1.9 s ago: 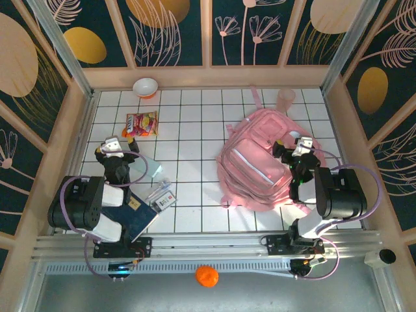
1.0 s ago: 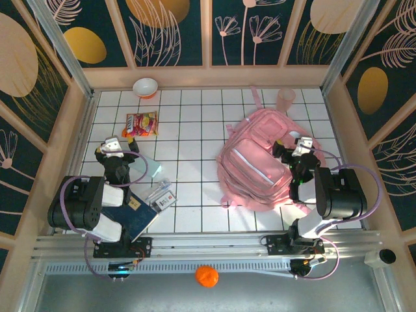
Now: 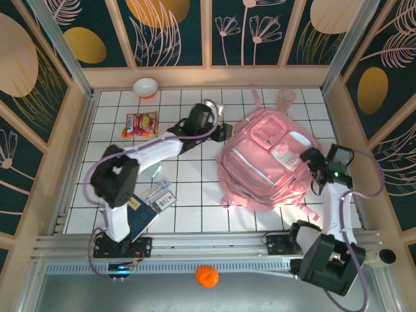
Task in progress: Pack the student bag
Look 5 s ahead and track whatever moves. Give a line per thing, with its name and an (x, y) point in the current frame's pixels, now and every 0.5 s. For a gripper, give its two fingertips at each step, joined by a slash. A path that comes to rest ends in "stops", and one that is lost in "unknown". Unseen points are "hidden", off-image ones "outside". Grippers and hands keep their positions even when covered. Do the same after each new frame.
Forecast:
pink backpack: (268, 160) (261, 162) (250, 161) (231, 154) (220, 150) (220, 150) (219, 147) (214, 144) (213, 150) stops
robot's left gripper: (217, 123)/(229, 127) (235, 139)/(239, 140) (205, 158)/(209, 158) (185, 153)/(190, 153) (198, 126)/(207, 132) (230, 160)/(231, 174) (234, 164)/(234, 164) (219, 141)/(219, 141) (215, 145)/(215, 145) (210, 138)/(210, 138) (210, 138)/(210, 138)
robot's right gripper: (306, 155)/(319, 174) (298, 170)/(305, 182) (264, 162)/(272, 171) (243, 136)/(251, 143) (262, 127)/(273, 136) (266, 146)/(276, 154) (265, 147)/(277, 156) (264, 144)/(278, 144) (265, 150)/(277, 145) (256, 163)/(263, 154) (249, 157)/(255, 149)

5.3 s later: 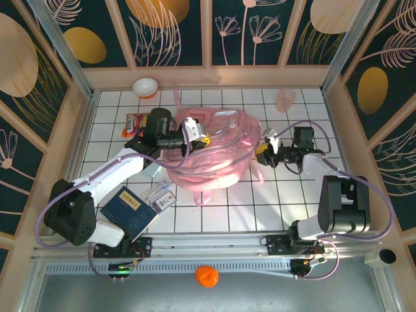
pink backpack: (211, 148) (211, 148) (211, 145) (211, 143) (211, 141) (200, 138) (196, 139) (203, 145) (208, 148) stops
robot's left gripper: (210, 138)/(210, 138) (210, 137)/(210, 137) (210, 137)/(210, 137) (207, 129)/(207, 129) (211, 127)/(211, 127) (205, 126)/(205, 126) (205, 128)/(206, 128) (207, 135)/(207, 135) (210, 140)/(210, 140) (210, 138)/(210, 139) (208, 133)/(208, 133)
robot's right gripper: (253, 154)/(255, 151) (256, 151)/(258, 149) (254, 147)/(255, 145) (255, 144)/(255, 144) (247, 148)/(247, 148) (248, 154)/(248, 154) (243, 157)/(243, 157) (254, 160)/(259, 157) (245, 165)/(250, 158) (243, 164)/(244, 161) (244, 160)/(244, 160)

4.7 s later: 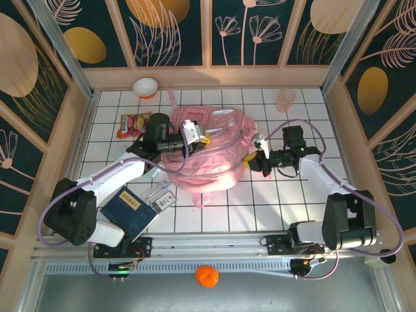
pink backpack: (209, 148) (209, 146) (210, 145) (209, 142) (207, 137) (209, 130) (216, 131) (219, 134) (221, 138) (221, 140) (218, 140)
robot's left gripper: (210, 137)/(210, 138) (208, 132)/(208, 132) (208, 133)/(208, 133) (206, 126)/(206, 127) (212, 119)/(212, 119) (221, 107)/(221, 107) (228, 103)/(229, 103) (229, 114)/(230, 114) (233, 118)/(233, 118) (218, 104)/(227, 112) (197, 149)/(205, 151)
robot's right gripper: (244, 163)/(244, 163) (244, 159)/(244, 159) (242, 160)/(243, 158) (243, 158)/(243, 158) (235, 157)/(235, 157) (228, 150)/(228, 150) (225, 153)/(229, 154) (242, 140)/(254, 153) (240, 135)/(244, 142) (237, 138)/(238, 138) (227, 133)/(227, 133)

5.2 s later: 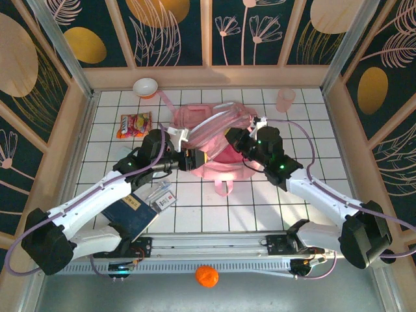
pink backpack: (217, 140) (216, 140) (216, 140) (216, 140) (216, 141) (216, 141) (220, 142) (226, 145) (227, 147) (228, 149) (229, 151)
robot's left gripper: (198, 155)/(206, 156) (200, 157)/(208, 158) (201, 155)/(209, 155) (202, 154)/(209, 153) (205, 156)/(207, 156) (204, 160)/(208, 160) (200, 161)/(200, 161) (183, 148)/(183, 148) (174, 140)/(175, 140) (170, 138)/(178, 137) (173, 120)/(191, 129)
robot's right gripper: (225, 132)/(226, 133) (223, 131)/(223, 131) (222, 131)/(223, 132) (221, 132)/(222, 133) (222, 134)/(223, 134) (223, 134)/(223, 134) (225, 134)/(226, 134) (243, 115)/(244, 115) (246, 107)/(246, 107) (247, 105)/(247, 106) (247, 112)/(247, 113)

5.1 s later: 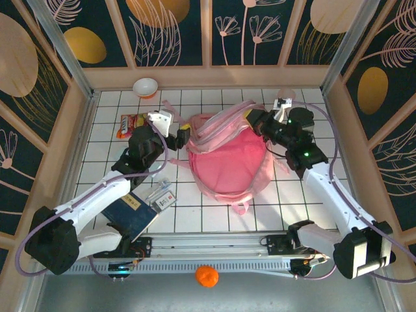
dark blue book: (129, 213) (129, 213) (129, 213) (129, 213) (129, 213) (130, 212) (139, 202) (152, 182) (153, 179) (153, 179) (158, 182)
mint green pencil case: (138, 161) (138, 161) (138, 161) (138, 161) (138, 161) (138, 161) (139, 159) (142, 152) stops
clear stationery packet: (156, 190) (156, 190) (156, 190) (157, 190) (163, 188) (168, 185) (174, 181) (182, 174) (183, 174) stops
small white labelled box: (164, 201) (164, 201) (164, 201) (164, 201) (165, 201) (165, 201) (172, 195) (185, 188) (185, 189) (185, 189) (190, 193)
robot's left gripper: (168, 117)/(187, 125) (155, 129)/(178, 125) (136, 167)/(152, 150) (133, 200)/(147, 180) (150, 186)/(161, 171) (133, 186)/(146, 166) (137, 202)/(141, 187) (157, 176)/(162, 164) (149, 162)/(159, 148) (130, 174)/(143, 163) (139, 181)/(148, 173)
robot's right gripper: (245, 114)/(245, 114) (240, 124)/(246, 132) (250, 149)/(260, 159) (251, 152)/(263, 163) (249, 147)/(261, 157) (244, 146)/(256, 156) (244, 146)/(255, 156) (237, 144)/(248, 153) (211, 139)/(221, 145) (174, 169)/(184, 173) (163, 173)/(173, 175)

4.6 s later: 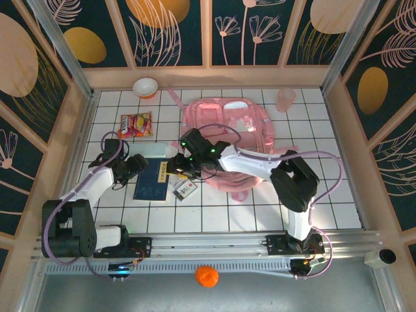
dark blue book: (153, 179) (159, 183) (161, 184) (161, 183) (162, 182) (161, 180) (158, 174) (154, 168) (159, 155) (176, 130) (193, 105)
small white labelled box: (185, 189) (192, 194) (193, 195) stops
robot's left gripper: (130, 175)/(143, 164) (142, 184)/(151, 176) (141, 187)/(149, 179) (142, 189)/(150, 181) (145, 190)/(151, 182) (147, 184)/(153, 176) (157, 186)/(161, 178) (151, 180)/(152, 179) (148, 156)/(149, 155) (164, 117)/(164, 117) (186, 111)/(187, 112)
robot's right gripper: (169, 172)/(179, 175) (165, 174)/(174, 175) (170, 186)/(180, 186) (171, 196)/(178, 196) (176, 195)/(178, 195) (177, 195)/(178, 195) (176, 193)/(177, 193) (172, 184)/(175, 185) (180, 150)/(188, 153) (211, 119)/(219, 119) (212, 115)/(218, 111)

